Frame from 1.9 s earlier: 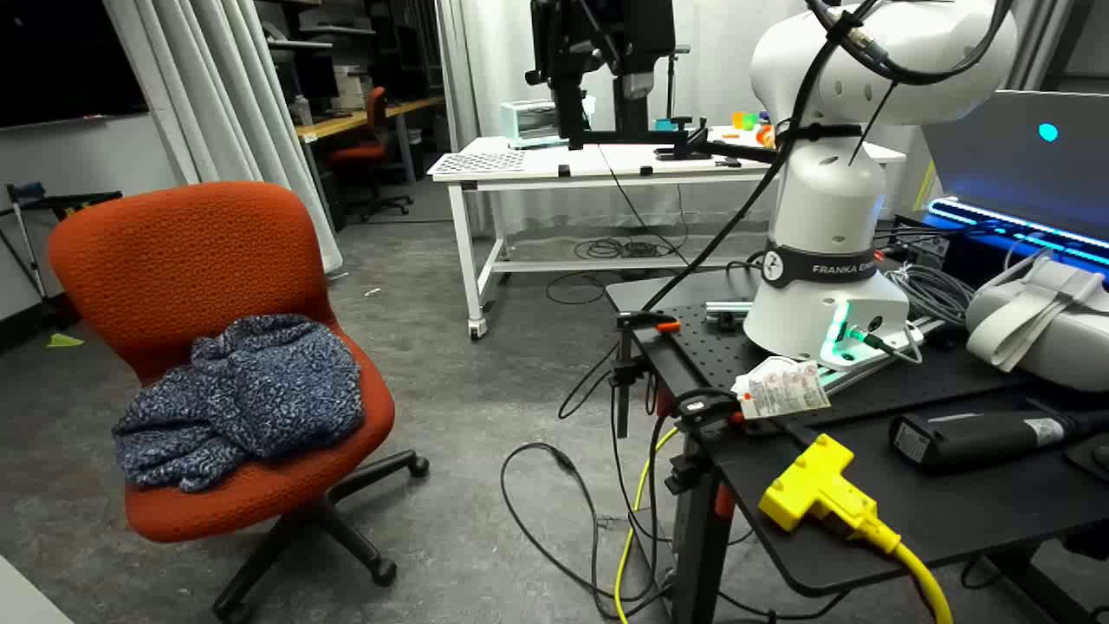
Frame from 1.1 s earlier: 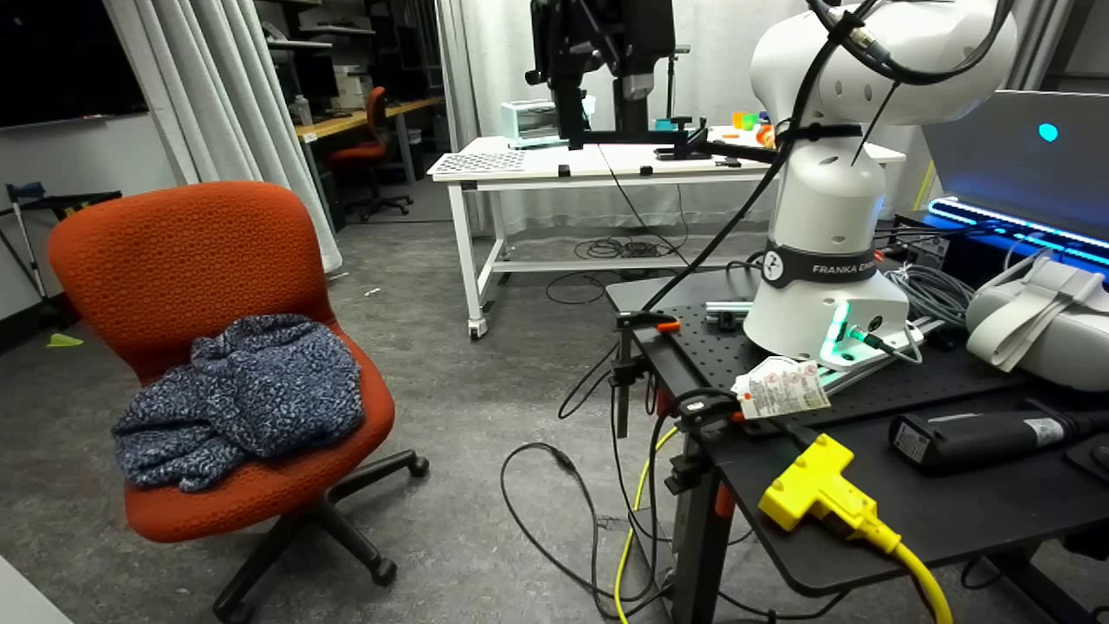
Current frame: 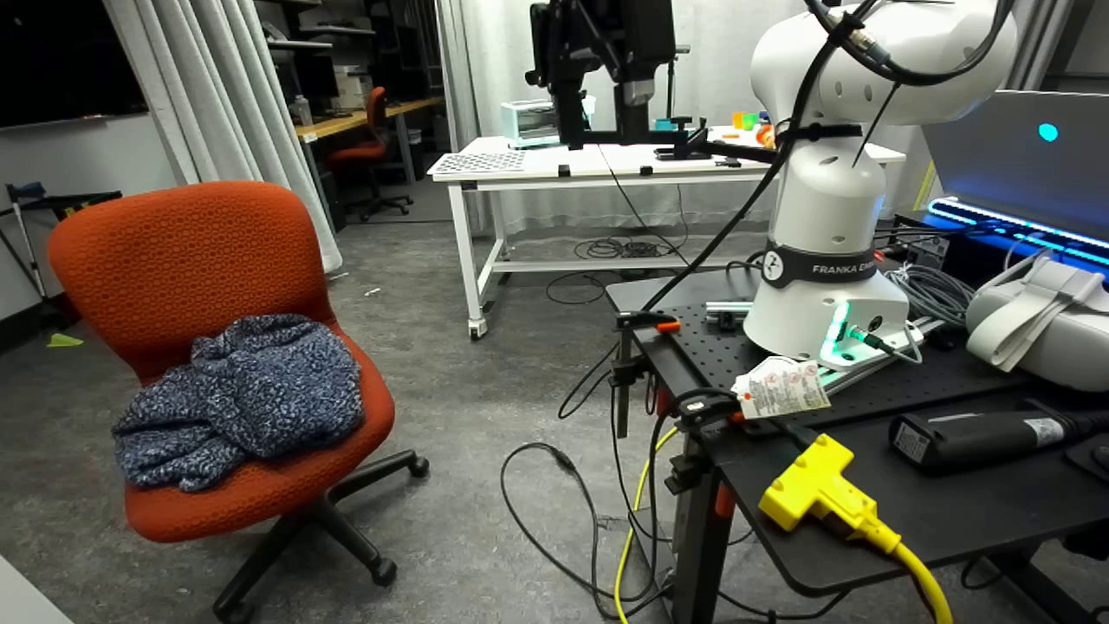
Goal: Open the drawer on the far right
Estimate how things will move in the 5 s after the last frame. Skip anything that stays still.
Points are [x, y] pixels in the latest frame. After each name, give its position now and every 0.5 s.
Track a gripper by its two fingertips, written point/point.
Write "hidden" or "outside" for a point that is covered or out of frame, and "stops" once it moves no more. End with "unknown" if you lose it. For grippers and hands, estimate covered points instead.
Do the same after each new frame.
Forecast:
gripper: [575, 143]/[631, 145] [575, 143]/[631, 145] [575, 143]/[631, 145] [507, 140]/[544, 143] [514, 140]/[556, 144] [515, 140]/[556, 144] [488, 173]/[525, 185] [407, 241]/[424, 269] [361, 262]/[365, 296] [365, 292]/[378, 329] [316, 374]/[322, 423]

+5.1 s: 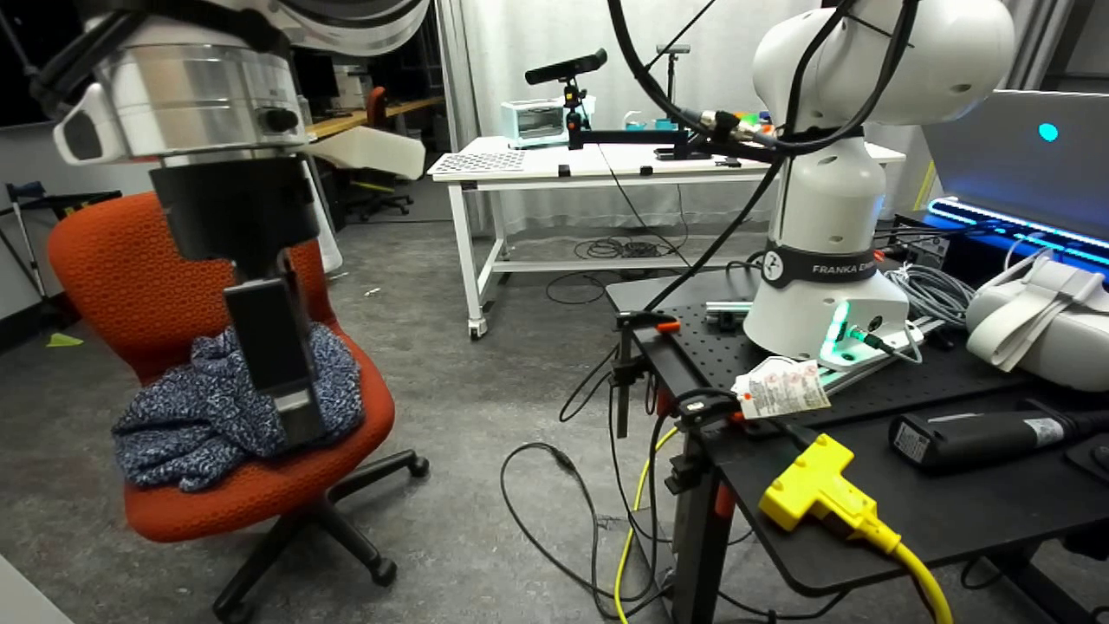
gripper: [305, 385]/[307, 437] [303, 395]/[304, 448] [297, 412]/[304, 468] [243, 474]/[232, 534] [199, 570]/[189, 594] outside outside outside outside outside outside

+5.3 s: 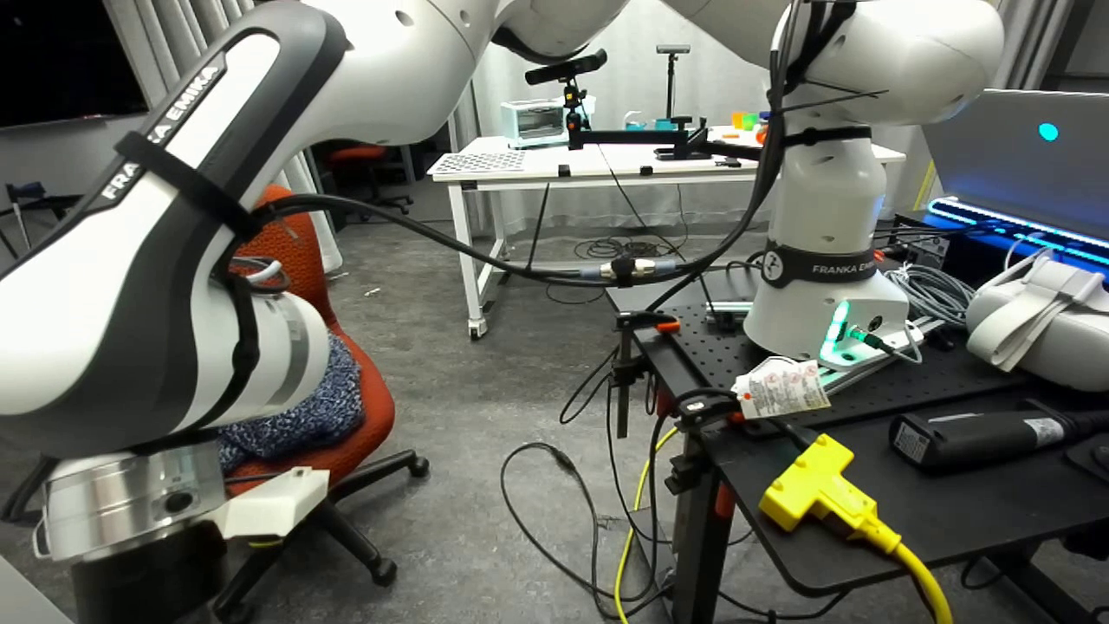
white drawer with wooden front: hidden hidden hidden hidden [269, 615] [269, 615] [269, 615] [270, 614] [281, 602] [307, 570] [320, 550]
gripper: outside outside outside outside [253, 545]/[253, 546] [151, 513]/[151, 514] outside outside outside [283, 559]/[283, 560] [363, 471]/[363, 471]

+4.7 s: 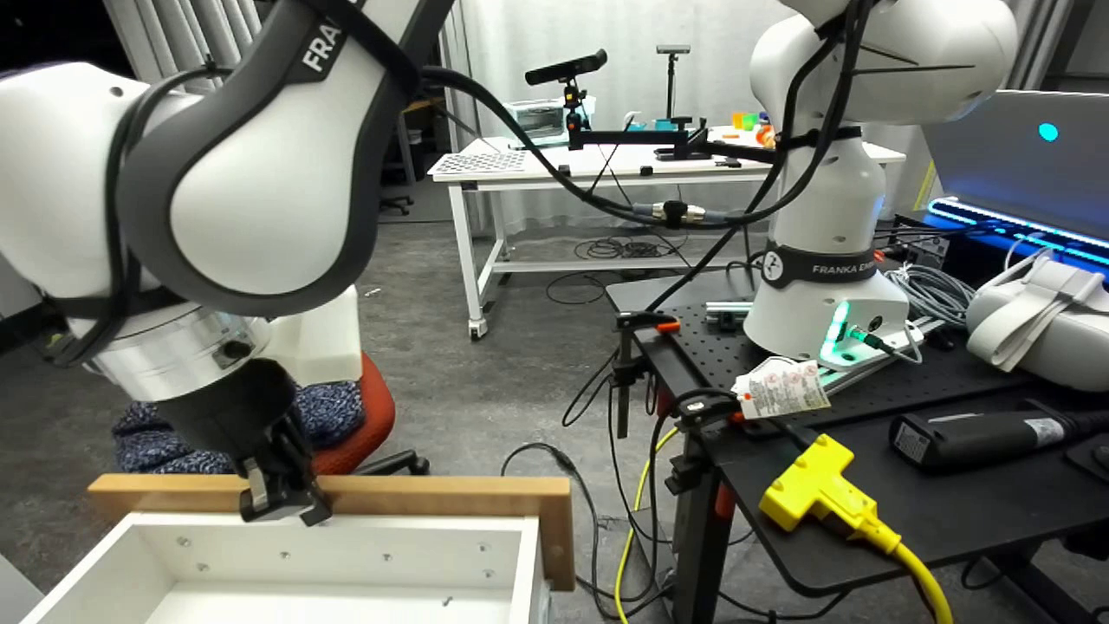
white drawer with wooden front: [319, 555] [321, 545] [324, 536] stops
gripper: [319, 516]/[319, 517] [393, 440]/[393, 441] [399, 417]/[399, 418] [344, 442]/[345, 443] [334, 452]/[334, 453] [352, 459]/[352, 460] [320, 464]/[320, 465] [273, 463]/[276, 478] [259, 442]/[275, 497] [255, 432]/[275, 501] [259, 433]/[279, 502]

